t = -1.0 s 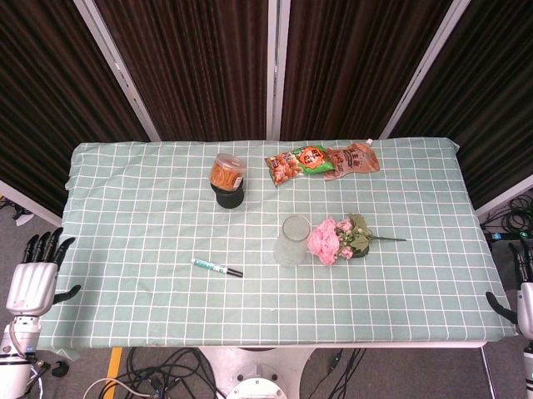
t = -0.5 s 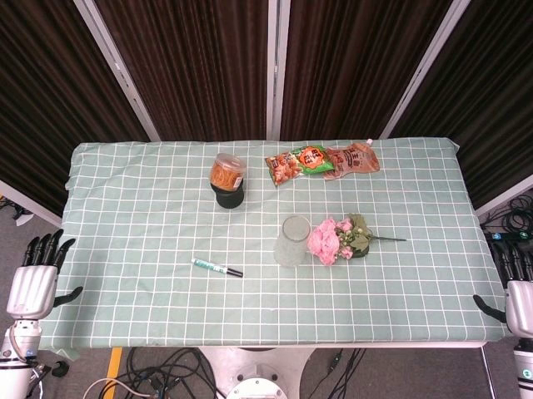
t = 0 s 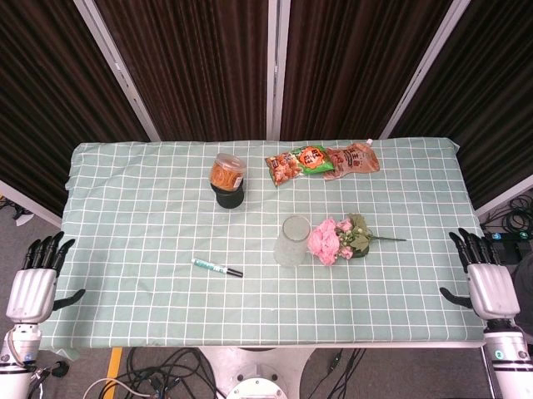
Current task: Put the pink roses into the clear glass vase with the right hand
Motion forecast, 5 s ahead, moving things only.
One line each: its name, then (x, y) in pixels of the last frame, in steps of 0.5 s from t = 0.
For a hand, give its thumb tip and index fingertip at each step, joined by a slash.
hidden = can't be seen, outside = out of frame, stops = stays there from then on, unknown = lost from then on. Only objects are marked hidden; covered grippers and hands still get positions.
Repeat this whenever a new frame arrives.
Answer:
pink rose bouquet: (343, 239) (343, 239) (343, 239) (343, 239) (348, 239) (358, 229) (355, 195) (310, 204) (304, 205) (296, 215) (290, 224)
left robot hand: (84, 290)/(74, 240) (80, 288)/(68, 238) (73, 288)/(60, 238) (68, 289)/(54, 239) (69, 291)/(56, 241) (70, 293)/(58, 243) (73, 294)/(63, 244) stops
right robot hand: (441, 289)/(450, 233) (391, 262)/(384, 207) (357, 254)/(344, 208) (342, 257)/(325, 212) (345, 252)/(333, 217) (356, 239)/(347, 209) (361, 208)/(348, 169) (321, 218)/(301, 170) (308, 224)/(295, 175) (297, 235)/(286, 185) (305, 239)/(306, 173)

